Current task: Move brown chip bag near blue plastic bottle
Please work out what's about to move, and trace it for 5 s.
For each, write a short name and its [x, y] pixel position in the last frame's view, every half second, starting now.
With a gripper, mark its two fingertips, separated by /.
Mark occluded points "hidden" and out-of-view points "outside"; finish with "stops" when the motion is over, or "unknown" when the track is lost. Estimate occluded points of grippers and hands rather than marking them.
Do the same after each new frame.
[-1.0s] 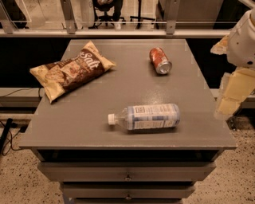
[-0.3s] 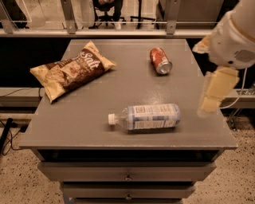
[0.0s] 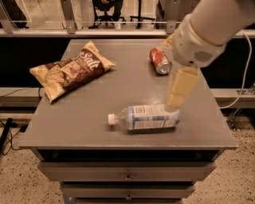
brown chip bag: [72, 72] [72, 72] [72, 72] [72, 72] [72, 72] [72, 72] [72, 72] [71, 71] [76, 69] [85, 68] [93, 72]
robot gripper: [171, 108]/[161, 45] [140, 98]/[134, 38] [135, 94]/[132, 36] [115, 77]/[119, 29] [94, 70]/[104, 31] [79, 68]/[93, 38] [74, 73]/[86, 47] [78, 70]/[83, 55] [84, 64]/[86, 58] [93, 63]/[95, 58] [100, 69]/[101, 64]

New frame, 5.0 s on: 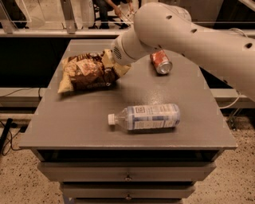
brown chip bag: [93, 72] [98, 78] [104, 83] [111, 88] [116, 91] [119, 91] [120, 92] [122, 93] stops
robot gripper: [100, 69]/[101, 64] [105, 76]/[107, 70] [113, 80]/[114, 75] [121, 84]/[122, 78] [126, 88]/[127, 81] [130, 89]/[131, 82] [135, 90]/[138, 80] [140, 93]/[146, 76] [145, 95]/[155, 73] [147, 98]/[157, 73] [166, 87]/[180, 60]

